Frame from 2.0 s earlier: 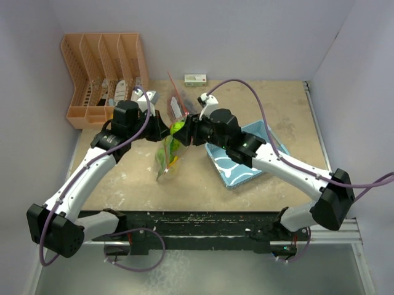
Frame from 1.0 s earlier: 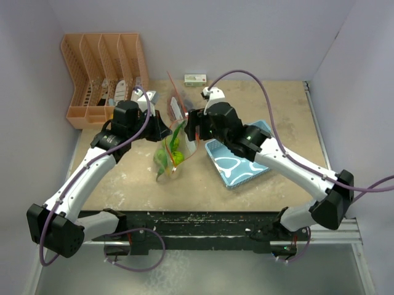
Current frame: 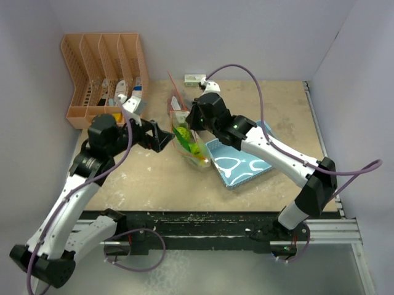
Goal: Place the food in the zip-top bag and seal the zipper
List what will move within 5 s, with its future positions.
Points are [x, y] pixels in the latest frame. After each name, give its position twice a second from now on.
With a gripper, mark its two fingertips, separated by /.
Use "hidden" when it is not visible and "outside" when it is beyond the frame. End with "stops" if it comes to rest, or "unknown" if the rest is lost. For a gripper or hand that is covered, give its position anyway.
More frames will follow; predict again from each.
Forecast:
clear zip-top bag with orange zipper: [188, 141] [181, 130] [174, 118] [167, 107] [163, 101] [163, 102] [165, 108] [171, 124] [177, 139] [184, 153] [189, 162]
bumpy green fruit: [194, 149] [187, 139] [181, 130] [174, 120] [171, 114] [168, 116] [167, 122] [166, 141] [167, 157] [174, 166] [180, 172]
bumpy green fruit: [183, 133] [175, 122] [168, 110] [161, 99] [157, 93] [156, 96] [159, 103] [171, 120] [182, 136] [189, 147] [192, 155]
long green chili pepper: [182, 140] [174, 127] [167, 114] [159, 101] [156, 96] [155, 102] [159, 108] [172, 121] [183, 133] [186, 148] [188, 159]
yellow banana: [200, 160] [192, 150] [184, 140] [176, 131] [172, 125] [169, 125] [167, 131] [163, 147] [161, 162] [168, 172] [174, 178]
robot's left gripper: [157, 124]/[174, 134] [158, 137]/[173, 149] [162, 139]/[173, 148] [160, 131]/[174, 138] [156, 128]/[171, 131] [169, 131]/[185, 135] [165, 130]/[180, 130] [161, 126]/[161, 126] [155, 141]/[155, 141] [167, 152]/[167, 152] [178, 161]/[178, 161]
robot's right gripper: [188, 118]/[188, 118] [186, 109]/[186, 109] [177, 83]/[177, 83] [165, 84]/[165, 84] [163, 76]/[163, 76] [161, 78]/[161, 78] [161, 82]/[161, 82] [165, 87]/[165, 87] [197, 129]/[197, 129] [203, 139]/[216, 134] [178, 149]/[189, 142]

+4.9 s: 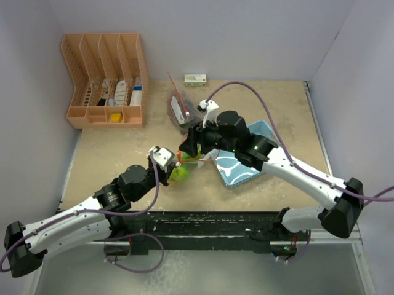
clear zip-top bag with orange zipper: [190, 163] [186, 161] [190, 154] [189, 150] [190, 149] [190, 148] [189, 150] [177, 160] [177, 172] [173, 178] [171, 178]
bumpy green fruit: [180, 173] [180, 172] [182, 166] [185, 162] [184, 161] [185, 160] [185, 160] [170, 172] [167, 187] [164, 190] [164, 191]
bumpy green fruit: [193, 154] [190, 157] [193, 148] [192, 145] [193, 147] [193, 147] [194, 147] [187, 163] [186, 179] [182, 183] [182, 183]
long green chili pepper: [188, 159] [187, 160] [191, 154] [191, 151] [190, 152] [190, 150] [189, 150] [177, 161] [181, 170] [174, 178] [174, 178]
yellow banana: [174, 178] [174, 178] [177, 170] [180, 167] [180, 166] [180, 166] [181, 168] [160, 181] [155, 194] [153, 197] [153, 197]
robot's left gripper: [177, 161]/[177, 161] [176, 159]/[176, 159] [162, 152]/[176, 159] [171, 151]/[186, 160] [170, 138]/[190, 151] [174, 136]/[189, 147] [181, 140]/[181, 140] [171, 142]/[171, 142] [173, 158]/[173, 158] [172, 162]/[172, 162] [171, 162]/[171, 162]
robot's right gripper: [180, 147]/[191, 140] [174, 148]/[177, 147] [181, 138]/[181, 138] [181, 133]/[181, 133] [179, 133]/[179, 133] [178, 133]/[178, 133] [179, 132]/[179, 132] [188, 124]/[195, 120] [188, 134]/[189, 123] [174, 154]/[172, 144] [169, 161]/[167, 153]

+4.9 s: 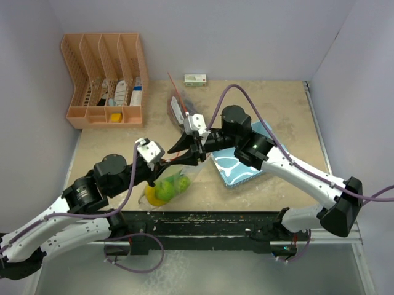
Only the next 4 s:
clear zip-top bag with orange zipper: [172, 178] [170, 179] [170, 179] [170, 179] [166, 180] [145, 170] [143, 160] [175, 172] [178, 173]
bumpy green fruit: [164, 191] [164, 191] [164, 191] [164, 191] [160, 188] [137, 183] [139, 175] [169, 185] [180, 185]
bumpy green fruit: [182, 183] [182, 183] [182, 183] [182, 183] [177, 180] [159, 177] [149, 163] [155, 167] [160, 165]
long green chili pepper: [174, 178] [174, 178] [174, 178] [174, 178] [169, 176] [148, 170] [143, 161] [163, 170] [175, 169]
yellow banana: [153, 197] [153, 197] [153, 197] [153, 197] [149, 196] [125, 192] [131, 186] [173, 197] [181, 197]
robot's left gripper: [172, 162]/[172, 162] [171, 161]/[171, 161] [171, 161]/[171, 161] [171, 161]/[171, 161] [166, 157]/[166, 157] [130, 145]/[130, 145] [134, 137]/[134, 137] [152, 117]/[178, 125] [147, 116]/[172, 122]
robot's right gripper: [170, 161]/[168, 152] [167, 161]/[166, 154] [166, 161]/[165, 153] [165, 157]/[165, 156] [171, 152]/[171, 152] [188, 138]/[188, 137] [192, 135]/[207, 118] [190, 132]/[208, 123] [194, 129]/[214, 121]

